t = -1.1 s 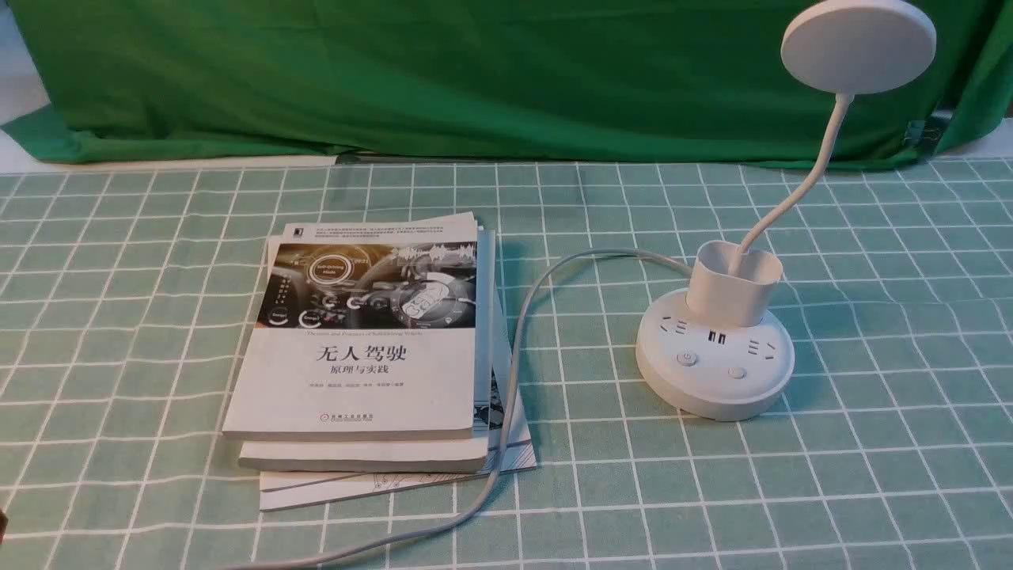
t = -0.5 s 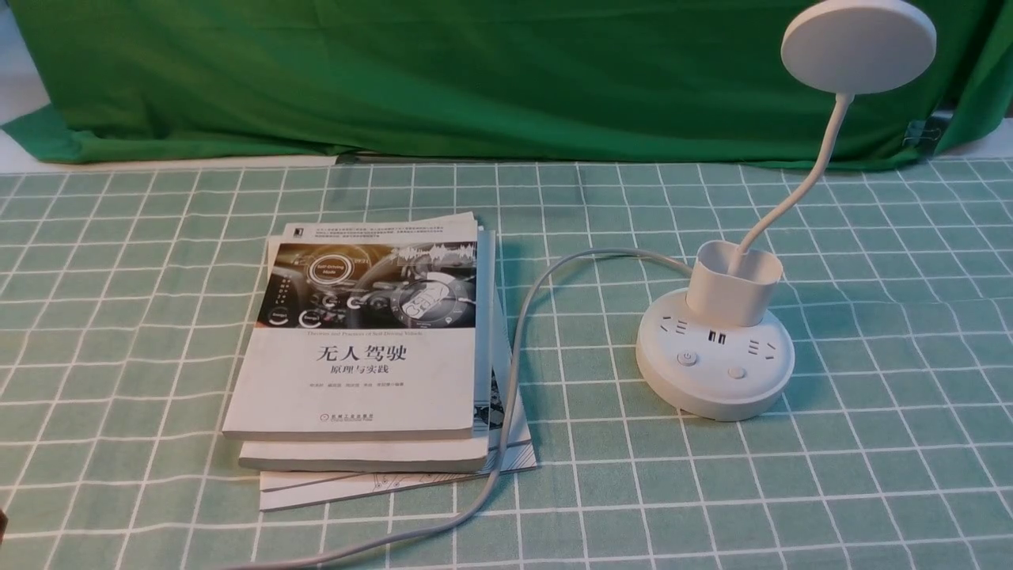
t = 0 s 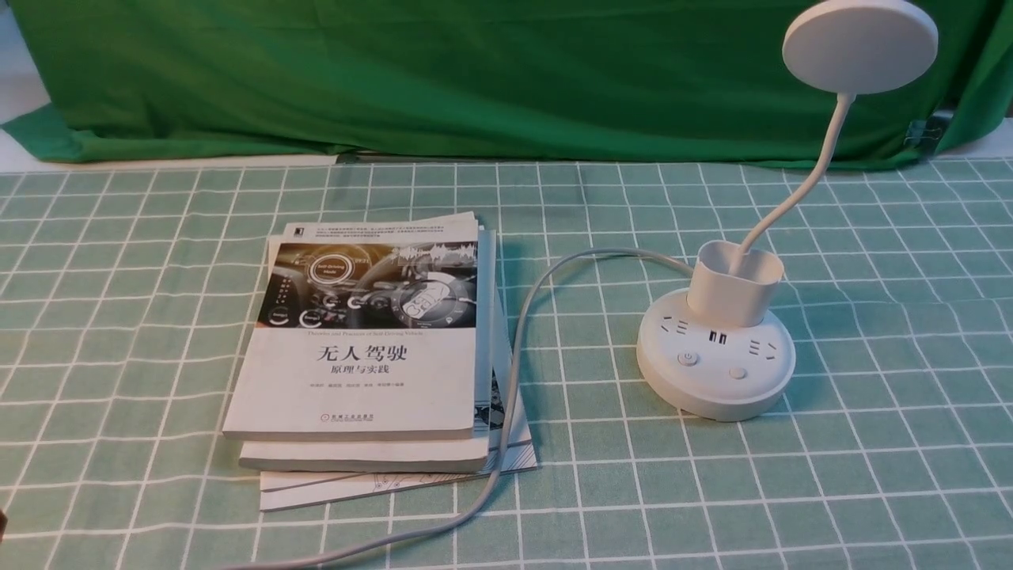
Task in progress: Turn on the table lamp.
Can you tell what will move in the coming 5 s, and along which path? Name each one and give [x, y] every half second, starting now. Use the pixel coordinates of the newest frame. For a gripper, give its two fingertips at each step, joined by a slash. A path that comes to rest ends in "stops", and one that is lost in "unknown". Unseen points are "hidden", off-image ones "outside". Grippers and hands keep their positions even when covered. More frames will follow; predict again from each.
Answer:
robot's right gripper: outside outside outside [1001, 270]/[1005, 269] [775, 358]/[778, 357] [738, 367]/[740, 366] [742, 356]/[745, 355] [727, 363]/[730, 362] [734, 356]/[737, 354] [736, 373]/[739, 372] [733, 385]/[735, 383]

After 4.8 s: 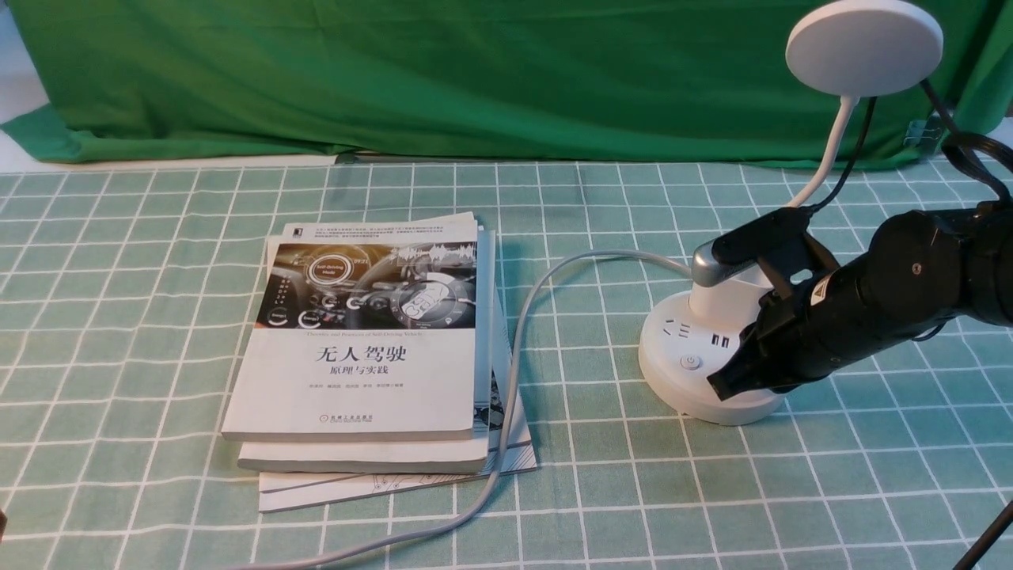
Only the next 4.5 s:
robot's right gripper: [734, 378]/[737, 377] [740, 377]/[742, 376] [898, 236]/[904, 234] outside outside outside outside outside stops

